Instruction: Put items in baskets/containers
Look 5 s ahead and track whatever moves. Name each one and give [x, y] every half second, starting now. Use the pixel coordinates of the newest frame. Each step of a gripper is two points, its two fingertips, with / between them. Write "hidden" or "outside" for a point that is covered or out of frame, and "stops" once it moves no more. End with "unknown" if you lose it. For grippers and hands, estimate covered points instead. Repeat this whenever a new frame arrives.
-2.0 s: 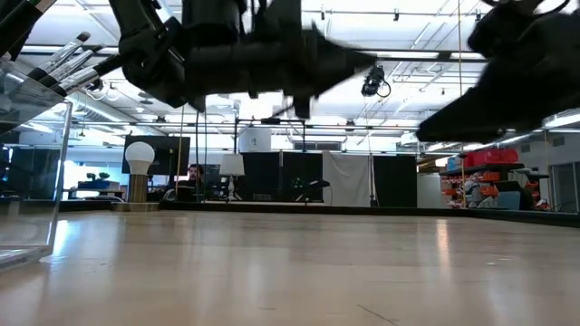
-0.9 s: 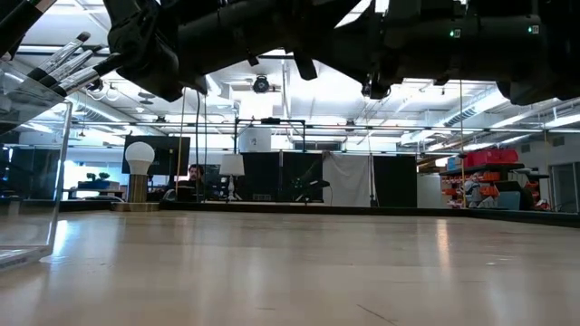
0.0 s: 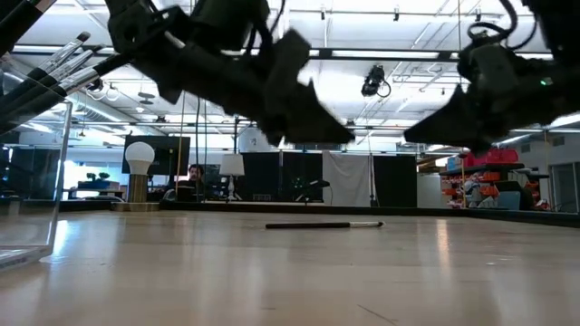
thin black makeup brush: [324, 225] [324, 225] [322, 225] [322, 203] [337, 158] [355, 109] [355, 109] [355, 109] [360, 113] [370, 125] [358, 125]
robot's left gripper: [347, 138]/[351, 135] [332, 209]/[340, 211] [324, 232]/[326, 233] [323, 220]/[324, 220] [366, 114]/[367, 113] [371, 97]/[372, 96] [371, 99]/[372, 98] [371, 101]/[371, 100] [370, 104]/[371, 102] [362, 123]/[370, 113] [368, 128]/[378, 125]
robot's right gripper: [402, 135]/[402, 135] [409, 130]/[409, 130] [410, 131]/[410, 131] [439, 176]/[436, 183] [400, 150]/[396, 159] [397, 86]/[393, 95] [393, 90]/[392, 93] [389, 79]/[387, 88] [383, 89]/[383, 90] [385, 106]/[385, 107] [372, 94]/[372, 95]

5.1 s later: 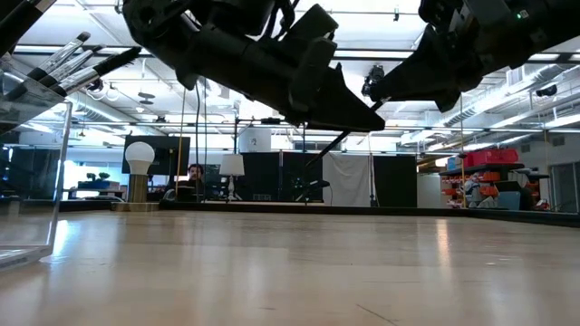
thin black makeup brush: [354, 125] [354, 124] [363, 110] [372, 99] [373, 83] [372, 31] [371, 4] [371, 4] [377, 24] [379, 26] [377, 7]
robot's left gripper: [369, 125]/[379, 123] [374, 120]/[377, 119] [378, 116]/[379, 116] [388, 96]/[389, 95] [389, 95]/[390, 94] [384, 6]/[384, 5] outside outside [396, 9]/outside [385, 3]/outside outside
robot's right gripper: [371, 93]/[371, 94] [370, 92]/[370, 93] [389, 91]/[388, 99] [466, 112]/[458, 125] [480, 148]/[472, 162] [451, 131]/[445, 142] [373, 56]/[376, 69] [360, 32]/[362, 35] [370, 57]/[370, 57] [377, 90]/[377, 90] [383, 80]/[385, 83]

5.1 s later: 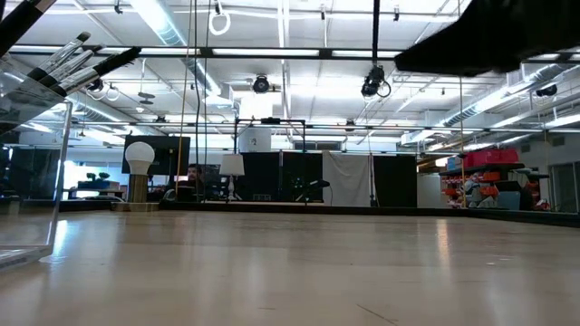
robot's left gripper: outside outside outside outside outside outside outside outside outside [231, 30]/[231, 30] [199, 41]/[199, 41]
robot's right gripper: [393, 66]/[395, 70] [408, 60]/[410, 64] [405, 59]/[408, 63] [392, 63]/[395, 67] [392, 63]/[395, 67] [392, 63]/[395, 67] [391, 62]/[392, 67] [369, 67]/[364, 79] [361, 72]/[356, 85] outside/[381, 3] [464, 1]/[463, 2]

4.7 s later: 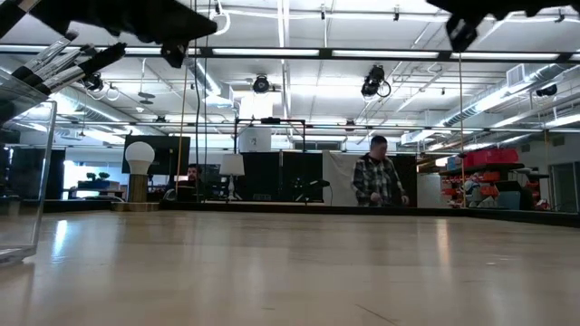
robot's left gripper: [217, 25]/[217, 25] [193, 54]/[193, 54] [190, 60]/[190, 60] [190, 60]/[190, 59] [190, 60]/[190, 59] [190, 60]/[190, 59] [176, 72]/[176, 71] [159, 55]/[159, 55] [137, 60]/[137, 60] [137, 74]/[137, 74] [138, 71]/[137, 70]
robot's right gripper: outside outside [489, 18]/[488, 18] [465, 56]/[465, 56] [448, 83]/[448, 83] [447, 99]/[446, 101] stops

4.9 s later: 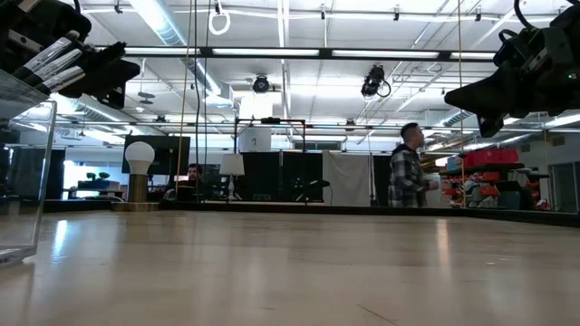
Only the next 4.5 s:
robot's right gripper: [447, 98]/[446, 100] [448, 94]/[447, 96] [454, 73]/[452, 76] [474, 72]/[471, 74] stops

